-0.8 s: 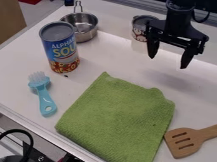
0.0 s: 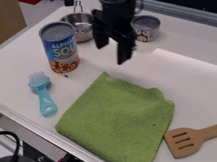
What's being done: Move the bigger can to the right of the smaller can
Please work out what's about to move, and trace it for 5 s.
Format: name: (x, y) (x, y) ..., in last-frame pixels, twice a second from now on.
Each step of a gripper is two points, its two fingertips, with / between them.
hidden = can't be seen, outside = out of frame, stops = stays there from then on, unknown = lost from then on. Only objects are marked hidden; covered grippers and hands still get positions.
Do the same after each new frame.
alphabet soup can: (60, 47) (60, 47) (60, 47) (60, 47) (60, 47) (63, 47) (72, 45) (89, 44) (112, 44) (138, 43) (170, 44)
black robot gripper: (101, 48)/(122, 64) (60, 23)/(72, 38) (25, 20)/(31, 34) (21, 32)/(24, 49) (26, 41)/(31, 59) (36, 45)/(43, 63) (47, 46)/(56, 64) (64, 46)/(73, 63) (87, 46)/(97, 63) (112, 47)/(124, 63) (142, 52)/(156, 67)

